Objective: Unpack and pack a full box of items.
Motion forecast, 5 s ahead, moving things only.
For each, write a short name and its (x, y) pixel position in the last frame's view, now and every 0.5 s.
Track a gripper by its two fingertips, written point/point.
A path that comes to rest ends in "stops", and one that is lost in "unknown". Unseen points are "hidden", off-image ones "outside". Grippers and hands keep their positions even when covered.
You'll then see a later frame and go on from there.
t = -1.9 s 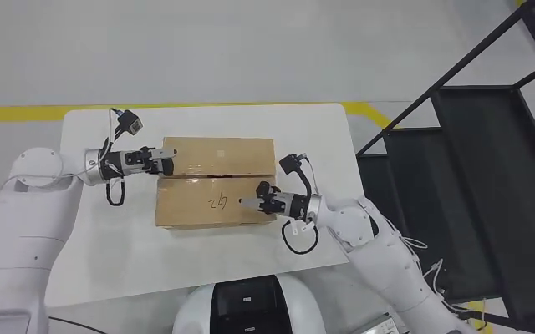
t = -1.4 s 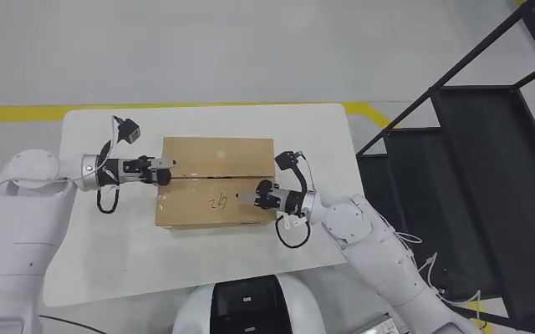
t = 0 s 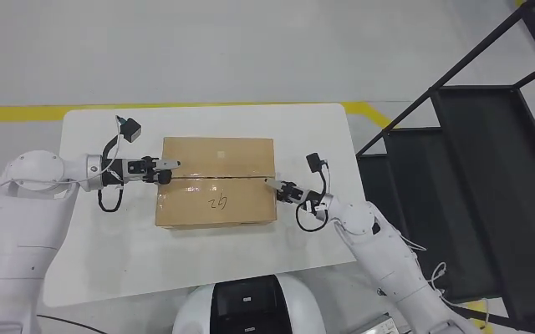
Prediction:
robot's right gripper: (266, 180)/(277, 190) (280, 167)/(287, 174) (294, 173)/(311, 172) (272, 193)/(288, 198) (272, 174)/(279, 186) (280, 172)/(285, 177) (276, 176)/(285, 174) (264, 181)/(277, 174) (247, 188)/(269, 173) (252, 185)/(282, 165) (282, 179)/(317, 167)

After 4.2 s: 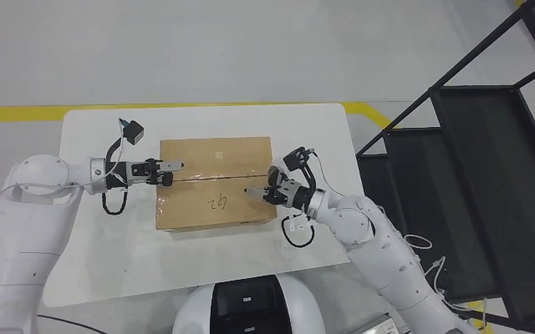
robot's right gripper: (245, 192)/(269, 172) (264, 182)/(296, 166) (284, 182)/(315, 174) (281, 170)/(294, 178) (283, 151)/(282, 171) (303, 150)/(304, 164) (292, 159)/(290, 177) (298, 145)/(289, 166) (306, 150)/(296, 166) (293, 153)/(281, 172) (308, 145)/(292, 163)

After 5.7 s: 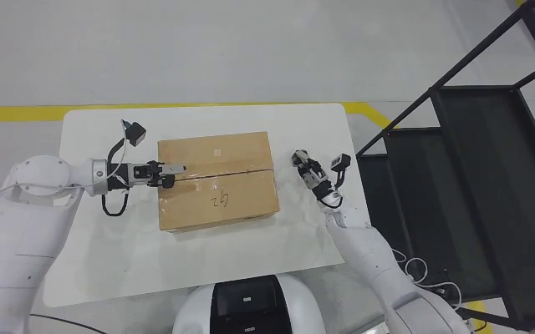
brown cardboard box: (217, 181) (219, 181) (215, 183) (207, 186) (205, 187) (206, 187) (211, 188) (220, 189) (226, 191) (233, 193) (240, 196)
clear tape strip: (295, 158) (291, 154) (271, 157) (249, 168) (242, 174) (240, 175) (241, 176) (241, 178) (234, 180) (227, 182) (229, 183)
robot's left gripper: (173, 178)/(184, 168) (176, 178)/(187, 169) (174, 177)/(184, 167) (176, 178)/(186, 168) (174, 175)/(183, 164) (151, 154)/(152, 136) (148, 166)/(160, 155) (175, 169)/(189, 161) (179, 169)/(191, 161) (187, 170)/(198, 162) (196, 171)/(206, 163)
robot's right gripper: (296, 149)/(296, 149) (302, 153)/(302, 153) (257, 155)/(258, 155) (242, 169)/(242, 169) (223, 179)/(243, 173) (213, 187)/(242, 173) (212, 185)/(240, 170) (212, 192)/(239, 178) (203, 193)/(232, 178) (194, 197)/(224, 181) (202, 197)/(230, 181)

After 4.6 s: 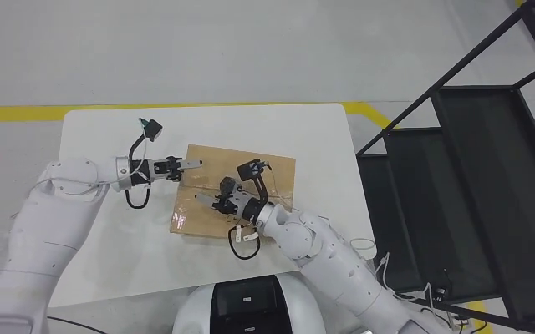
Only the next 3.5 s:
clear tape strip: (226, 182) (230, 184) (227, 183) (211, 182) (207, 182) (204, 182) stops
robot's left gripper: (190, 170)/(200, 162) (194, 171)/(204, 163) (161, 155)/(161, 142) (121, 150)/(108, 136) (123, 157)/(108, 142) (120, 158)/(105, 143) (118, 161)/(102, 146) (123, 155)/(104, 139)
robot's right gripper: (195, 198)/(225, 182) (202, 193)/(230, 179) (205, 186)/(235, 181) (184, 189)/(216, 182) (172, 187)/(205, 179) (154, 187)/(189, 179) (139, 190)/(175, 180) (177, 170)/(203, 160)

